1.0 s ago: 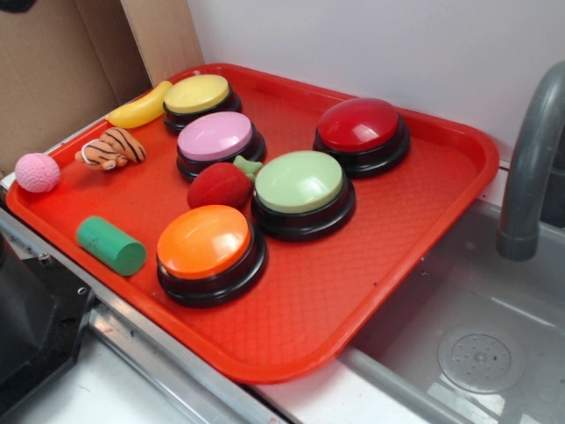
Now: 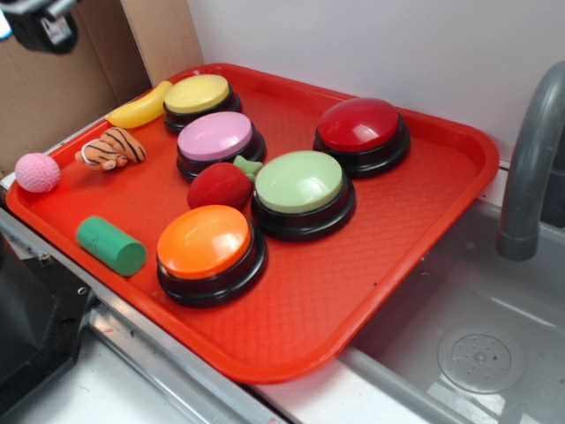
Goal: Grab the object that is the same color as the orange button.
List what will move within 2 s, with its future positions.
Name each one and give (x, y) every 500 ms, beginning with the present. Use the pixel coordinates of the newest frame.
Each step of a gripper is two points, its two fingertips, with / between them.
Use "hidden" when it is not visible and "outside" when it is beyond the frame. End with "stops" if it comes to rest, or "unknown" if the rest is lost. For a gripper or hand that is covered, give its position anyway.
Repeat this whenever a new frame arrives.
orange striped toy tiger: (111, 149) (111, 149) (111, 149) (109, 149) (98, 138)
robot's right gripper: (10, 35)/(62, 43) (35, 64)/(93, 70) (76, 115)/(130, 121) (93, 153)/(144, 159) (89, 148)/(127, 150)

